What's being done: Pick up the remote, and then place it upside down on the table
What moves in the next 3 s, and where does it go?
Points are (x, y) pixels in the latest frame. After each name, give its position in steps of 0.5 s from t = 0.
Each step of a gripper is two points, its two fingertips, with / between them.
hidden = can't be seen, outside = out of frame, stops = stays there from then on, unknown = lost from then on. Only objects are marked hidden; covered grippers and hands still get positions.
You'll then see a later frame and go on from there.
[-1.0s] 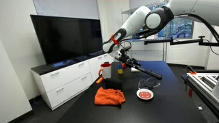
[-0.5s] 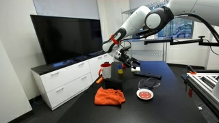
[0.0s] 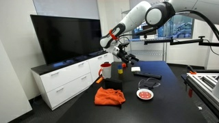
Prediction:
gripper: (139, 61)/(134, 65) (134, 40)/(131, 39) (133, 41)/(131, 40) (133, 55)/(132, 56) (136, 57)/(136, 58) stops

